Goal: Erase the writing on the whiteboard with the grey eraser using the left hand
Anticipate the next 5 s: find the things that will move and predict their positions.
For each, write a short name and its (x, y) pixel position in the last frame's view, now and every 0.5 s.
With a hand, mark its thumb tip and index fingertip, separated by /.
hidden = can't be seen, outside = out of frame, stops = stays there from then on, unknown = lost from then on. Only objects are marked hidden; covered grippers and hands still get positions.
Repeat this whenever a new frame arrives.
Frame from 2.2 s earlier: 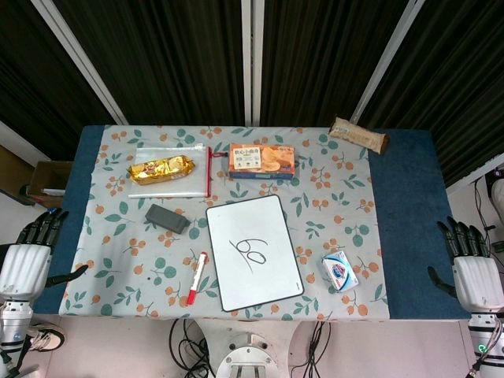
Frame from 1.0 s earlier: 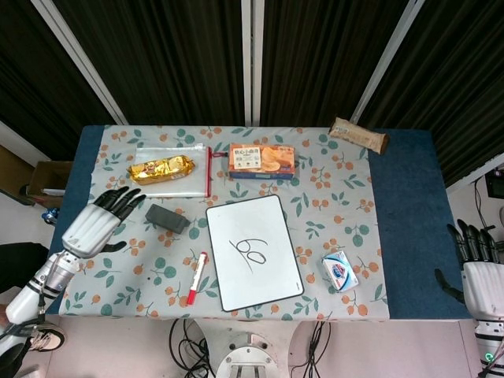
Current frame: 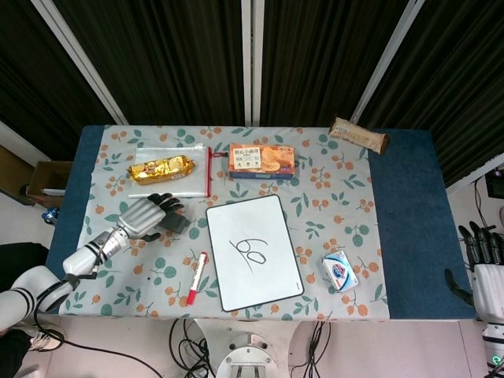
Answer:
grey eraser: (168, 219) (168, 219) (168, 220) (167, 219) (177, 223) (218, 253) (237, 266) (245, 266) (248, 256) (245, 243) (242, 238)
left robot hand: (160, 235)/(183, 206) (162, 231)/(178, 211) (162, 228)/(176, 212) (164, 228)/(175, 211) (175, 232)/(186, 214) (212, 261)/(229, 243) (230, 274)/(249, 256) (240, 274)/(258, 257) (243, 263)/(260, 246) (240, 250)/(256, 232) (237, 246)/(253, 228)
right robot hand: (446, 270)/(460, 227) (448, 271)/(461, 228) (447, 269)/(459, 227) (446, 271)/(456, 228) (445, 270)/(455, 228) (448, 268)/(461, 226) (453, 267)/(468, 224) stops

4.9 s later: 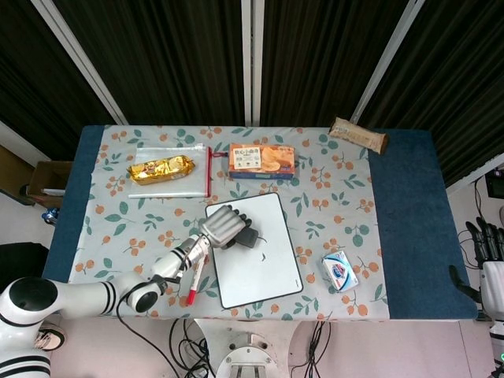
grey eraser: (239, 234) (253, 257) (255, 279) (259, 269) (260, 248) (254, 227) (246, 225) (239, 243) (231, 263) (216, 258) (160, 211)
left robot hand: (235, 241)/(250, 223) (247, 264)/(265, 246) (249, 286)/(268, 270) (253, 275)/(271, 259) (255, 255)/(271, 238) (251, 235)/(265, 216) (243, 233)/(256, 213) (235, 251)/(248, 232) (227, 271)/(242, 252) (212, 267)/(227, 246) (161, 223)/(168, 201)

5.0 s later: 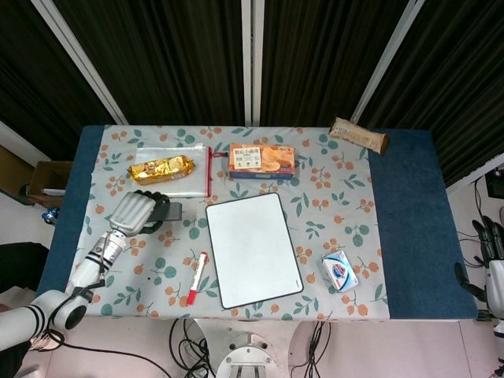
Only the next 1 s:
grey eraser: (160, 211) (162, 221) (165, 224)
left robot hand: (161, 223)/(168, 201) (161, 231)/(169, 210) (152, 240)/(162, 194)

